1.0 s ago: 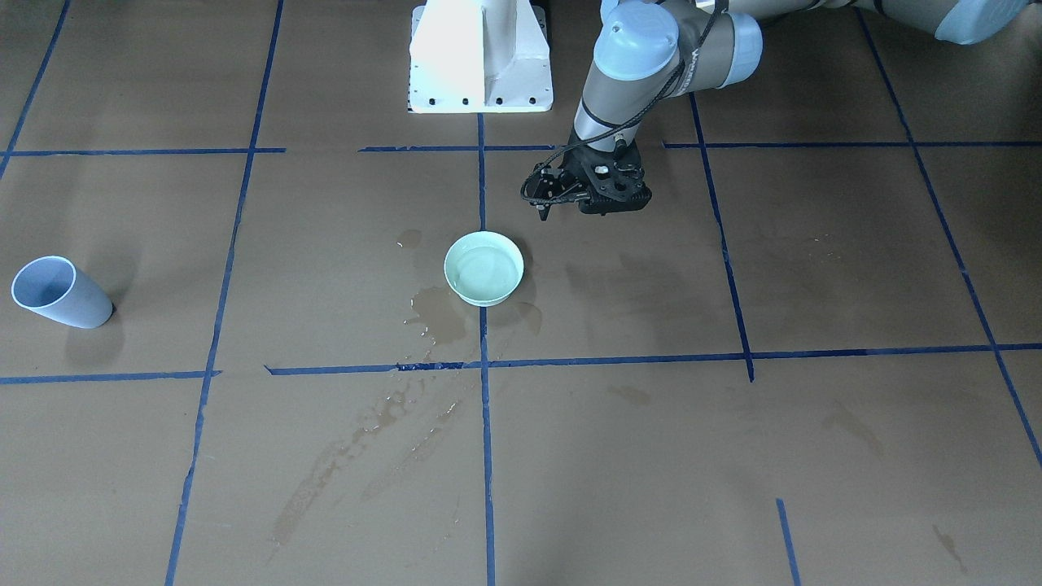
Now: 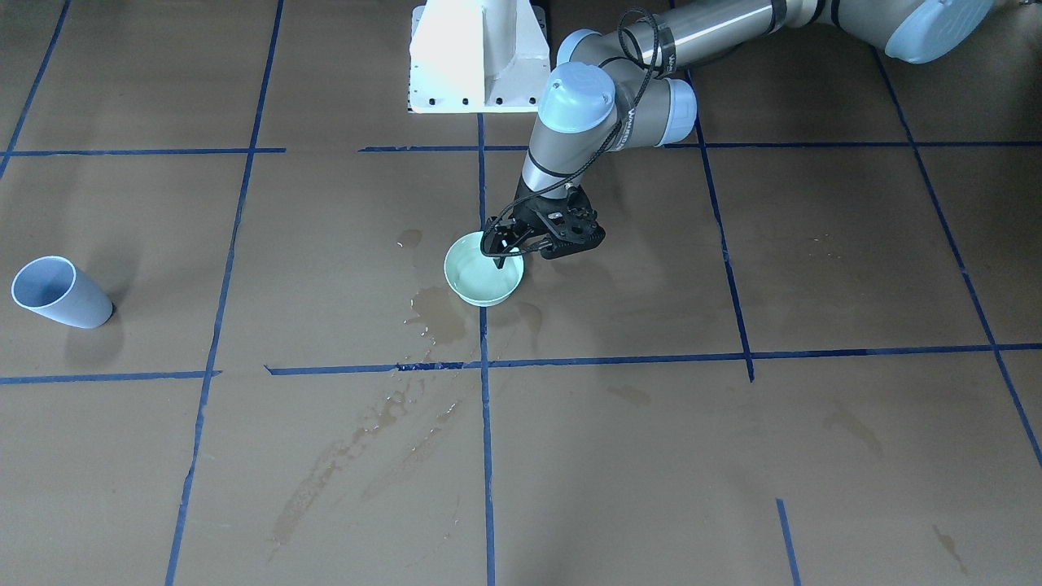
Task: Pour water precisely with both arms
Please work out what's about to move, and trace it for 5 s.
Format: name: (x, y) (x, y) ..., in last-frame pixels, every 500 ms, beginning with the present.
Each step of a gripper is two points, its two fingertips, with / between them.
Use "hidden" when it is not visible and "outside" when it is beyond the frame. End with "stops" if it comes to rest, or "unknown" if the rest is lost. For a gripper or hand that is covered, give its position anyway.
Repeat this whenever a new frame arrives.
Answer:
pale green bowl: (484, 269) (484, 266) (484, 264) (521, 261) (578, 257) (659, 254) (791, 252) (858, 246) (861, 250) (862, 255) (863, 260)
robot's left gripper: (545, 253)/(498, 264) (530, 257)/(506, 263) (515, 259)/(514, 259) (521, 261)/(519, 261) (571, 255)/(570, 255) (688, 257)/(687, 257) (814, 258)/(813, 258) (883, 252)/(881, 252) (891, 257)/(890, 257) (891, 262)/(890, 261) (901, 267)/(877, 264)

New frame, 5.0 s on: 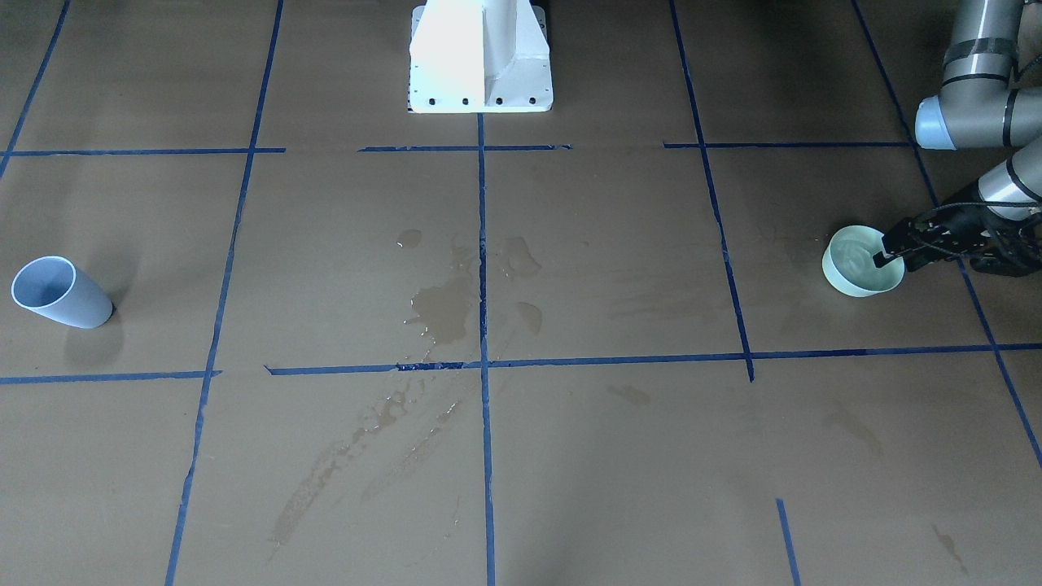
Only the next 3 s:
robot's left gripper: (901, 267)/(876, 264) (921, 269)/(875, 262) (995, 270)/(941, 260) outside/(1036, 234) outside outside outside

